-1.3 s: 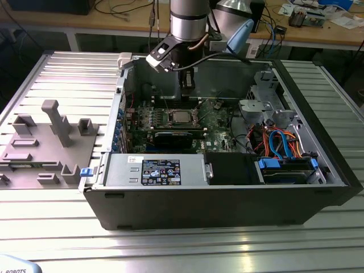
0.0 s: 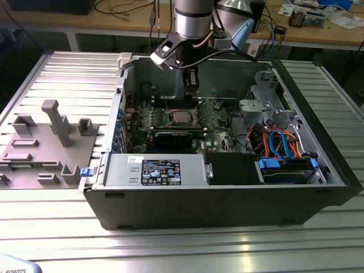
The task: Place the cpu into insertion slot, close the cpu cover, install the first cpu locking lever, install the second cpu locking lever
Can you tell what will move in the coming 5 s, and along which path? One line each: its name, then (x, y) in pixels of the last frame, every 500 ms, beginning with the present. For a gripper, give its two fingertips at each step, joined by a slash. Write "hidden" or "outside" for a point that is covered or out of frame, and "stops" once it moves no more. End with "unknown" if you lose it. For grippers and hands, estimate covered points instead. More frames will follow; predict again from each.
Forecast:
gripper: (188, 100)/(188, 100) (189, 100)/(189, 100) (190, 100)/(190, 100) (192, 100)/(192, 100) (193, 100)/(193, 100) (194, 100)/(194, 100) (196, 100)/(196, 100) (197, 100)/(197, 100) (198, 100)/(198, 100) stops

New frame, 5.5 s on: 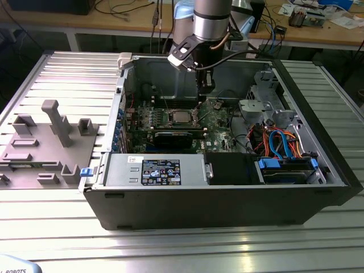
gripper: (201, 101)/(201, 101) (202, 101)/(202, 101) (203, 101)/(203, 101) (205, 101)/(205, 101) (207, 101)/(207, 101) (210, 101)/(210, 101) (211, 102)/(211, 101) (213, 102)/(213, 101) (214, 102)/(214, 102) (215, 102)/(215, 102) (217, 103)/(216, 102)

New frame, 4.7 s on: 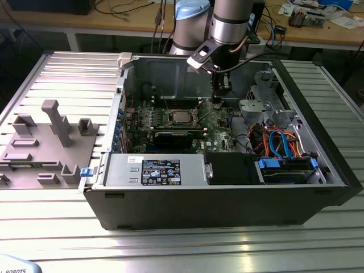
metal CPU socket cover: (201, 111) (201, 111) (201, 111) (201, 111) (200, 111) (197, 110) (195, 110) (192, 111) (184, 115) stops
gripper: (216, 102)/(216, 102) (217, 103)/(217, 103) (217, 104)/(217, 104) (216, 105)/(215, 104) (212, 104)/(212, 104) (208, 104)/(208, 104) (204, 104)/(204, 104) (201, 104)/(201, 104) (198, 104)/(198, 104) (196, 105)/(196, 104) (195, 105)/(195, 105)

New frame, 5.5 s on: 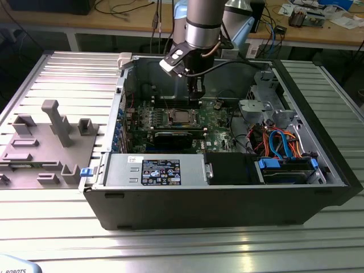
gripper: (192, 105)/(192, 105) (188, 106)/(188, 106) (186, 106)/(186, 106) (184, 107)/(184, 107) (183, 107)/(183, 107) (182, 108)/(182, 108) (181, 108)/(181, 108) (181, 109)/(181, 109) (180, 110)/(180, 110) stops

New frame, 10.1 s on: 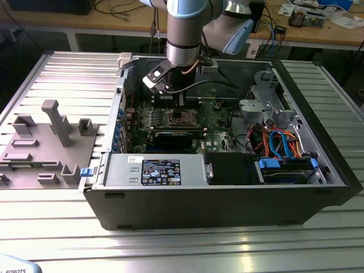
gripper: (177, 116)/(177, 116) (180, 116)/(180, 116) (182, 114)/(182, 114) (183, 109)/(183, 109) (183, 104)/(183, 104) stops

